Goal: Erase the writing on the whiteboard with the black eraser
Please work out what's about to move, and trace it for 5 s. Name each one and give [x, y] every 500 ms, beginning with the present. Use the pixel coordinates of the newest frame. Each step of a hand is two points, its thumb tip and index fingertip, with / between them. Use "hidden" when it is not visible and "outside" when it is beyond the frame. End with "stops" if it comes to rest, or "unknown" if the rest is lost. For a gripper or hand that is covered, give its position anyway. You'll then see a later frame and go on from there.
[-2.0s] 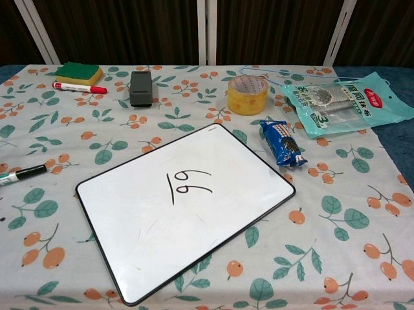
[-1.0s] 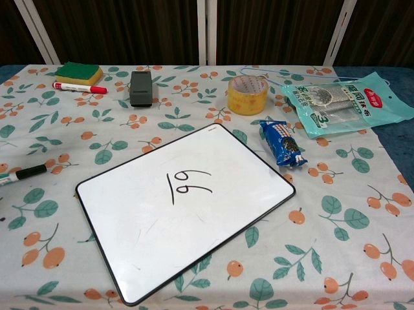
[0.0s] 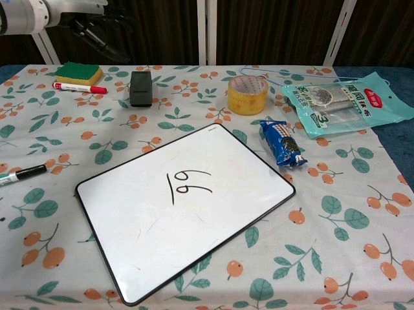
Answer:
black eraser: [141, 88] [141, 88] [141, 88] [141, 88] [145, 91] [148, 99] [137, 113] stops
five-fingered robot hand: [129, 59]/[133, 30] [119, 50]/[148, 32] [120, 59]/[146, 49] [111, 70]/[146, 65] [140, 74]/[155, 65] [143, 79]/[157, 61] [108, 83]/[144, 61] [108, 102]/[151, 67] [117, 125]/[162, 90] [123, 123]/[156, 103] [125, 125]/[155, 107]

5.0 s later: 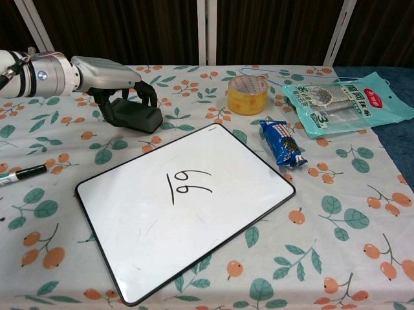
black eraser: [135, 116] [133, 116] [138, 105] [156, 125] [150, 185] [157, 201] [169, 196] [184, 188] [194, 176] [200, 160] [194, 132]
five-fingered robot hand: [125, 125]/[155, 107] [121, 123]/[152, 105] [129, 112]/[157, 92] [142, 133]/[177, 110] [144, 198]/[176, 172] [154, 215]/[183, 189] [167, 209]/[194, 184] [182, 202]/[208, 176] [193, 190]/[217, 164] [201, 172]/[220, 148] [196, 143]/[214, 118]

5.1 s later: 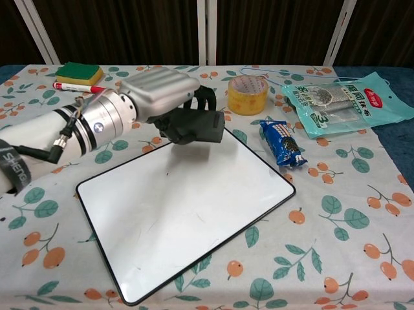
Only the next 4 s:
black eraser: [192, 125] [153, 136] [153, 173] [160, 169] [174, 144] [139, 105] [79, 121] [62, 136] [63, 136]
five-fingered robot hand: [195, 137]/[212, 111] [154, 149]/[175, 122] [153, 187]/[176, 160] [161, 183]/[181, 156] [176, 156]/[193, 131] [142, 117]/[158, 89] [71, 133]/[98, 104] [51, 144]/[82, 101] [52, 141]/[83, 74]

